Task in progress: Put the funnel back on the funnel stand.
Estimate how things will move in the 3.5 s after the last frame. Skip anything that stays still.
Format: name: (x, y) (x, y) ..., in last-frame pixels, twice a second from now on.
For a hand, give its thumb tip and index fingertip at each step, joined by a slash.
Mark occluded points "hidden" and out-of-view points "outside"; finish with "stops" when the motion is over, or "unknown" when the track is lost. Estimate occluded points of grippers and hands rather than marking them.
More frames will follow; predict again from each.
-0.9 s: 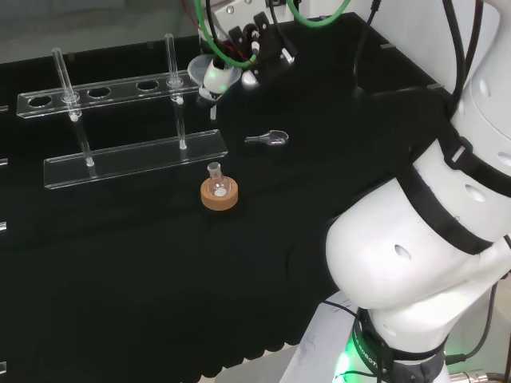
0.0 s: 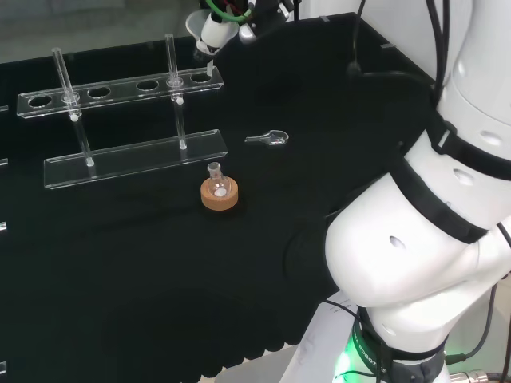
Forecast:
translucent plastic funnel: (210, 37) (207, 35) (204, 32) (207, 41) (206, 55) (202, 66) (200, 71) (200, 71)
robot hand: (200, 57)/(220, 37) (198, 54)/(217, 34) (196, 51)/(215, 31) (199, 58)/(216, 39) (199, 71)/(214, 50) (194, 79)/(203, 45) (191, 80)/(194, 33) (192, 80)/(193, 27)

